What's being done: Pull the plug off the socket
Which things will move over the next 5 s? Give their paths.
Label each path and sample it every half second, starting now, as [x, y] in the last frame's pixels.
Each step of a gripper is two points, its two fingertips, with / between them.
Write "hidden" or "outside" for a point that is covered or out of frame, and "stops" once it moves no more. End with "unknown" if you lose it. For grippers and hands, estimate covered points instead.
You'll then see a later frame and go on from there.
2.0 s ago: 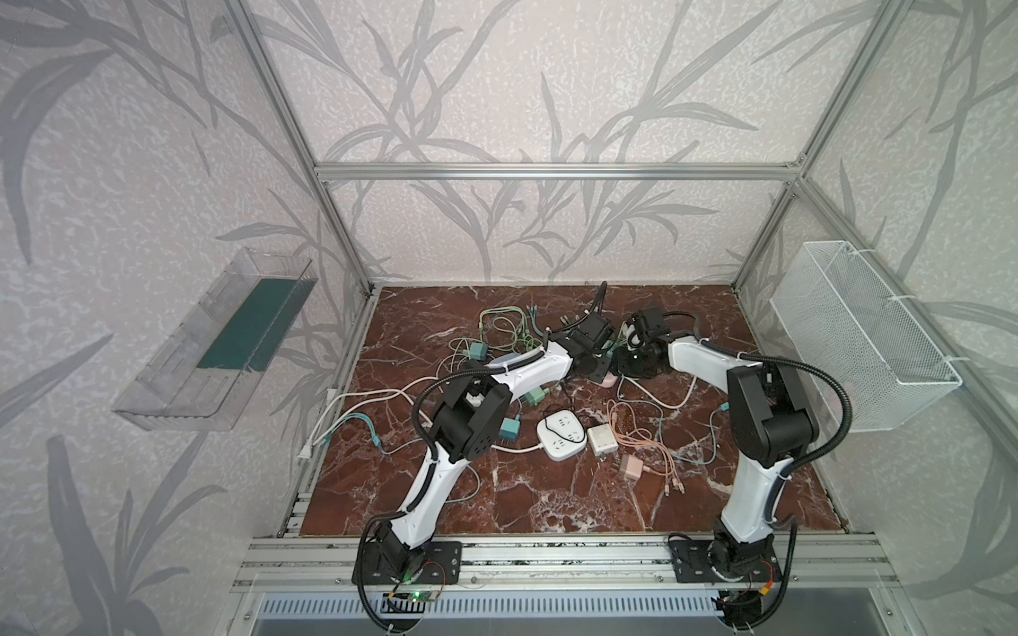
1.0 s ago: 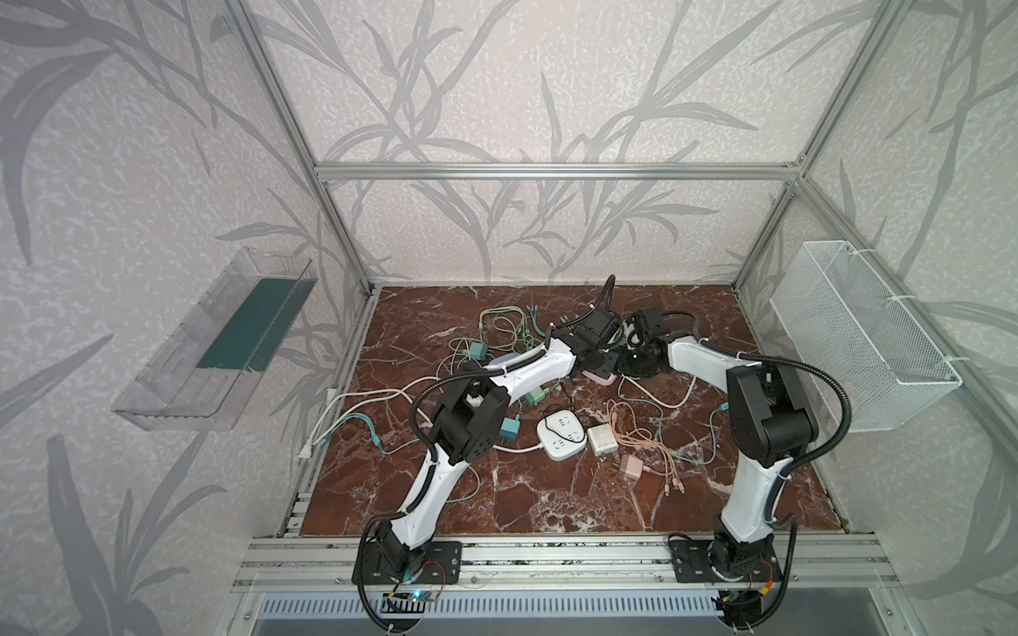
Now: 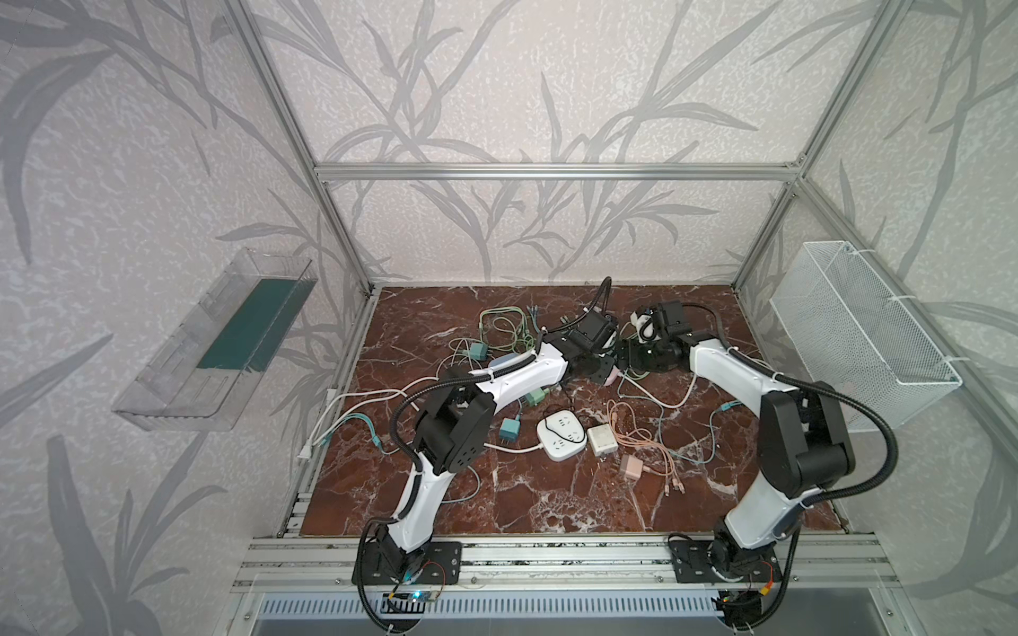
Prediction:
left gripper: [598, 380]/[609, 370] [590, 393]/[603, 383] [584, 393]/[596, 385] [581, 394]/[594, 386] [579, 397]/[591, 389] [577, 399]/[590, 391] [572, 400]/[585, 387] [575, 380]/[586, 366] [581, 360]/[590, 346] [585, 362]/[594, 348] [588, 366]/[597, 353]
right gripper: [617, 367]/[617, 351] [625, 369]/[625, 350] [647, 369]/[647, 350] [645, 372]/[645, 353] [640, 375]/[640, 356] [628, 375]/[628, 356] [626, 377]/[626, 357] [624, 376]/[620, 360] [621, 374]/[613, 361] [618, 368]/[610, 356] [616, 366]/[609, 353]

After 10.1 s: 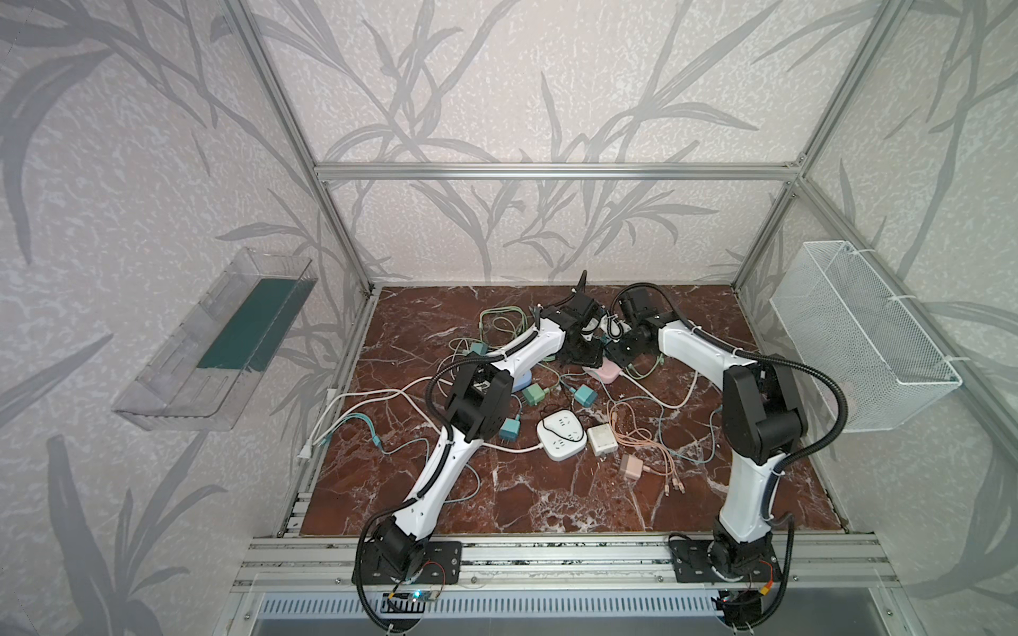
right gripper: [616, 361]/[608, 351] [625, 367]/[616, 358] [649, 377]/[639, 367] [663, 377]/[652, 371] [663, 380]/[652, 374] [664, 379]/[650, 373] [664, 374]/[647, 368] [651, 370]/[635, 360] [631, 369]/[617, 357] [614, 367]/[600, 355] [611, 361]/[597, 349]

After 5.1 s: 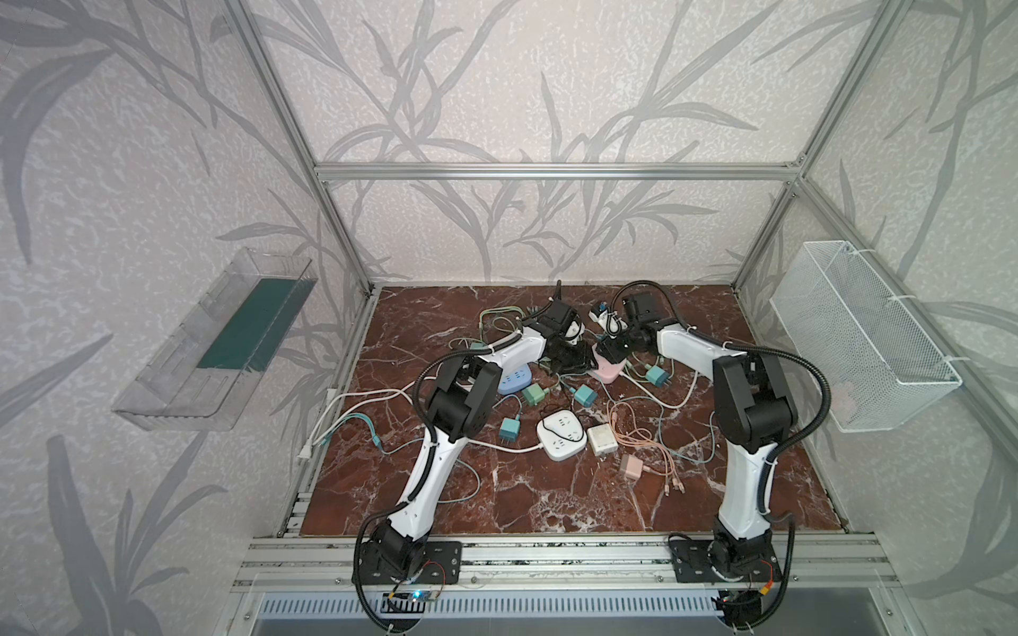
right gripper: [611, 359]/[596, 348] [610, 360]/[596, 349] [609, 361]/[596, 350] [608, 362]/[596, 351] [607, 361]/[596, 350] [604, 362]/[593, 351] [604, 358]/[593, 347] [604, 355]/[593, 344] [610, 350]/[599, 339] [624, 343]/[613, 333] [631, 354]/[619, 344]

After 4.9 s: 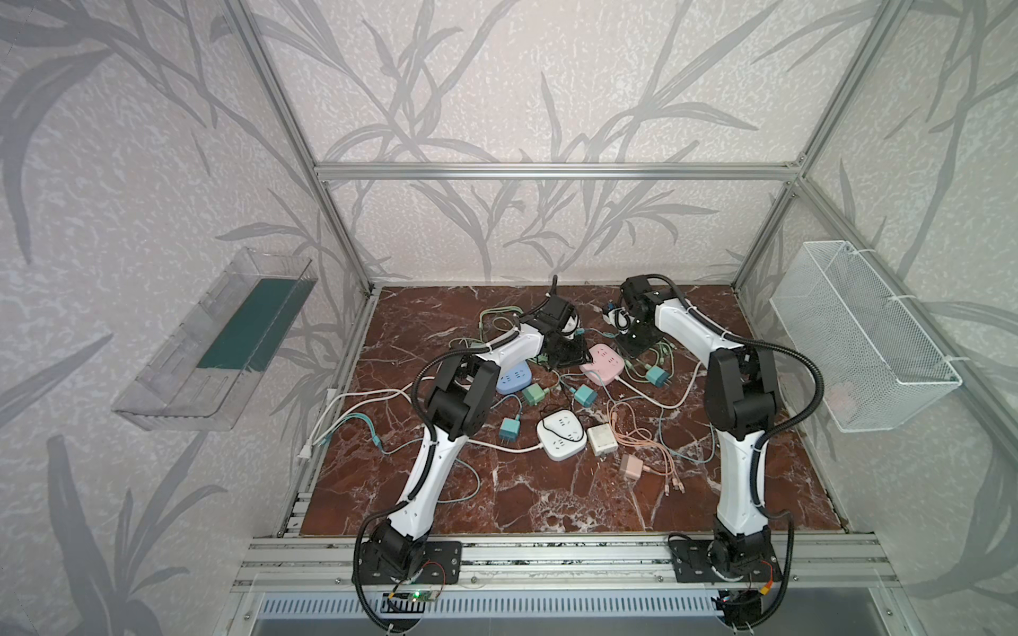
left gripper: [582, 364]/[590, 355] [582, 364]/[590, 355] [582, 364]/[590, 355] [582, 364]/[590, 355] [582, 364]/[590, 355] [582, 364]/[590, 355] [582, 364]/[590, 355] [578, 374]/[586, 363] [581, 366]/[589, 354] [583, 349]/[589, 335] [574, 346]/[577, 329]
right gripper: [630, 353]/[619, 343] [633, 358]/[622, 348] [635, 359]/[624, 351] [635, 359]/[624, 351] [637, 355]/[621, 349] [637, 350]/[619, 344] [629, 343]/[613, 338] [624, 342]/[606, 337] [614, 337]/[598, 331] [613, 335]/[600, 327] [635, 366]/[626, 353]

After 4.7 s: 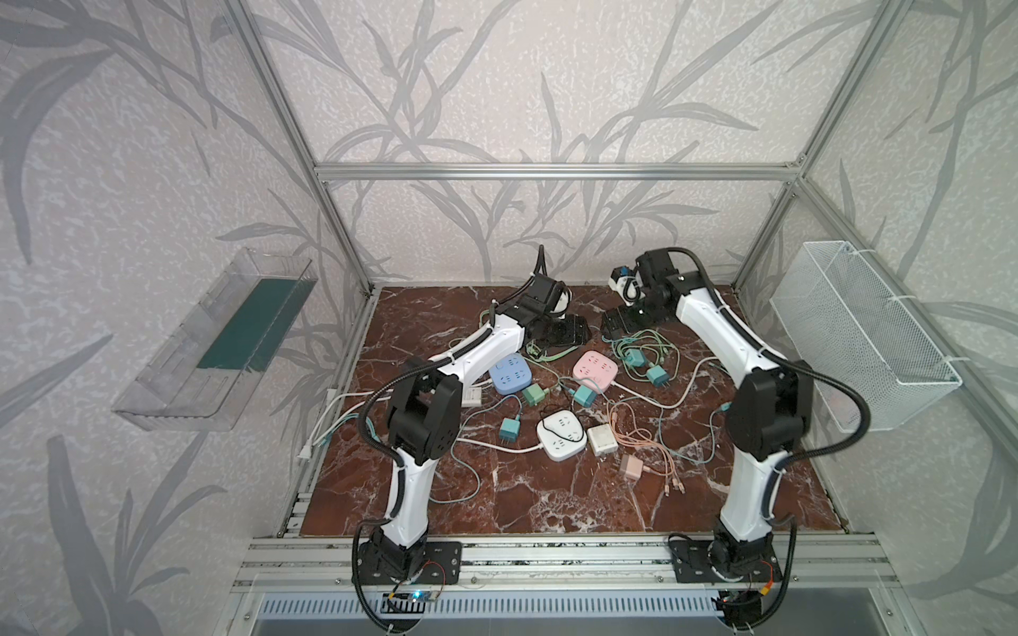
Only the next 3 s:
left gripper: [584, 342]/[589, 328] [568, 348]/[569, 331] [502, 358]/[509, 346] [447, 370]/[458, 363] [433, 389]/[445, 386] stops
right gripper: [614, 335]/[601, 326] [649, 386]/[643, 370] [653, 396]/[646, 381] [655, 404]/[649, 390] stops

